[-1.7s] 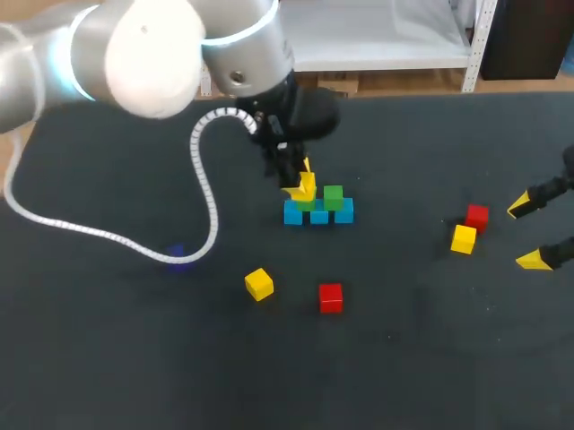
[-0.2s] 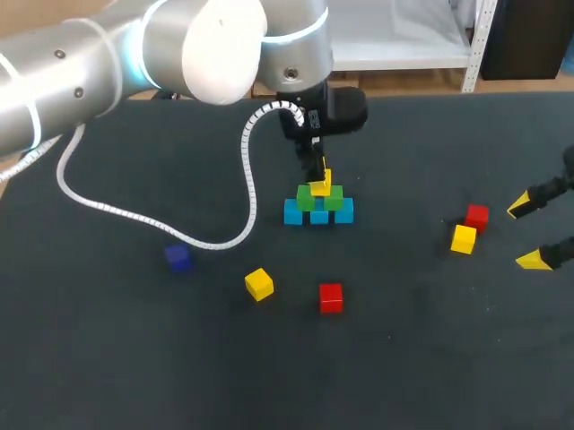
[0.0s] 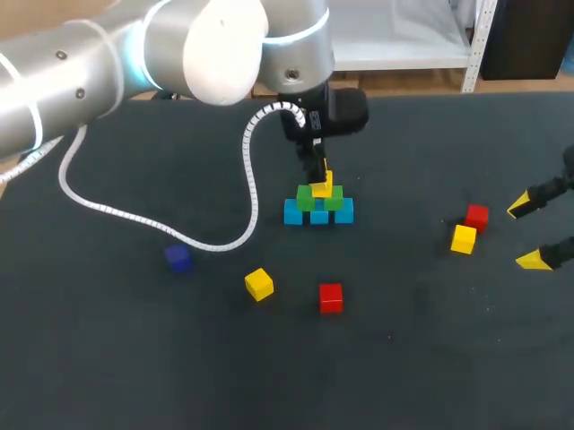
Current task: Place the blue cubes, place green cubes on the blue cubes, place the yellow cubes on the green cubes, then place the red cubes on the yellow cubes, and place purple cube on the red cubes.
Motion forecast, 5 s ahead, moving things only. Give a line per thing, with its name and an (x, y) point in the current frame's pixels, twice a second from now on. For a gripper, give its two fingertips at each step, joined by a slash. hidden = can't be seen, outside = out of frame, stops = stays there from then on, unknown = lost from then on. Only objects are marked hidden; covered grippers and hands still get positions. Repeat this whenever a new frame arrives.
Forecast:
robot's left gripper: (321, 174)/(321, 187) (320, 176)/(320, 188) (321, 176)/(321, 188) (322, 175)/(321, 188) (322, 175)/(321, 188) (322, 176)/(321, 188) (322, 170)/(321, 193) (322, 163)/(321, 196) (323, 159)/(322, 191) (333, 145)/(328, 182) (287, 121)/(259, 160)

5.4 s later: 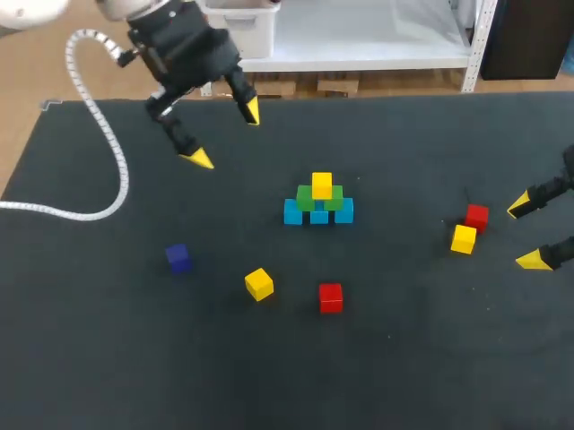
yellow cube: (259, 284) (259, 284) (259, 284) (259, 284) (259, 284) (259, 284) (257, 253) (254, 214) (254, 183) (271, 182) (287, 180)
robot's left gripper: (253, 123)/(210, 163) (248, 174)/(194, 210) (258, 232)/(204, 264) (280, 257)/(233, 291) (278, 264)/(235, 298) (275, 269)/(245, 293) (263, 277)/(249, 288) (257, 221)/(246, 235) (255, 167)/(249, 182) (278, 162)/(274, 176) (287, 170)/(284, 183)

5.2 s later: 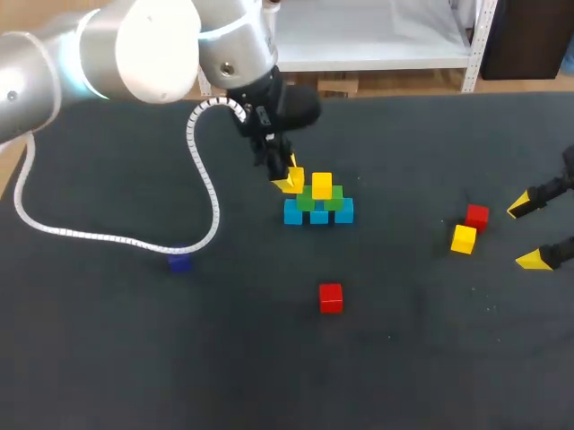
robot's left gripper: (291, 172)/(288, 185) (292, 173)/(290, 185) (294, 172)/(293, 184) (296, 174)/(295, 186) (298, 175)/(297, 187) (298, 176)/(296, 188) (299, 177)/(298, 189) (300, 169)/(297, 197) (278, 158)/(274, 192) (264, 178)/(262, 187) (273, 182)/(273, 182)

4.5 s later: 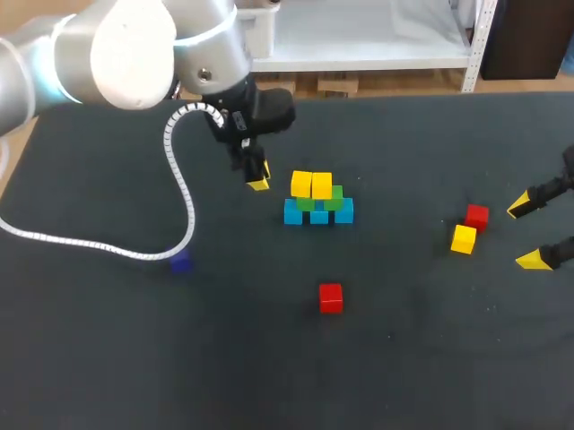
robot's left gripper: (264, 178)/(262, 187) (273, 182)/(273, 182) (285, 182)/(285, 182) (286, 184)/(286, 184) (262, 160)/(260, 168) (208, 138)/(185, 176) (189, 135)/(164, 176) stops
robot's right gripper: (520, 262)/(512, 216) (520, 262)/(512, 216) (520, 262)/(512, 216) (520, 262)/(512, 216) (520, 262)/(512, 216) (520, 262)/(512, 216) (520, 262)/(512, 216) (527, 253)/(514, 204) (511, 239)/(477, 192) (490, 235)/(442, 202) (490, 234)/(436, 219)

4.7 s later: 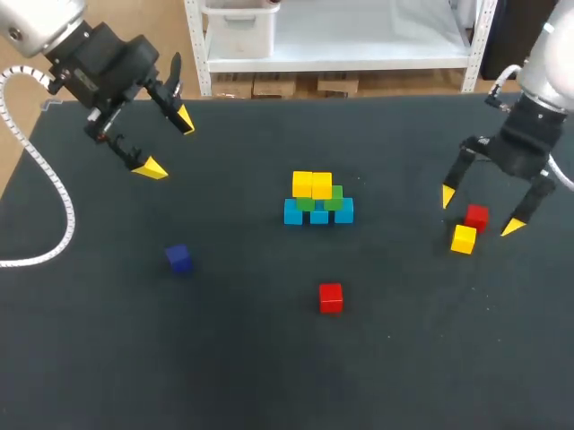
yellow cube: (464, 239) (464, 239) (464, 239) (464, 240) (452, 221) (414, 206) (381, 195) (362, 187) (356, 175) (351, 177) (346, 178)
robot's right gripper: (498, 232)/(445, 206) (478, 237)/(425, 221) (486, 242)/(433, 226) (471, 241)/(452, 236) (462, 228)/(446, 219) (421, 210)/(410, 196) (386, 200)/(385, 185) (366, 195)/(366, 179) (359, 182)/(359, 168) (350, 184)/(350, 170) (347, 186)/(347, 172)

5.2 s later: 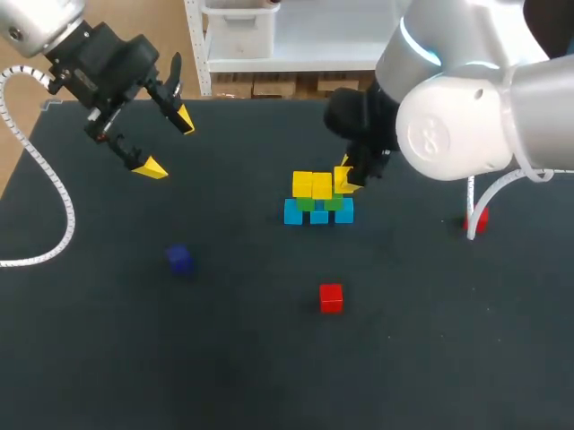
robot's right gripper: (347, 186)/(347, 172) (345, 189)/(345, 175) (345, 189)/(344, 175) (345, 190)/(344, 176) (344, 191)/(344, 177) (344, 191)/(344, 176) (344, 200)/(343, 161) (375, 197)/(375, 156) (390, 196)/(390, 180) (381, 188)/(381, 187) (372, 189)/(372, 189)

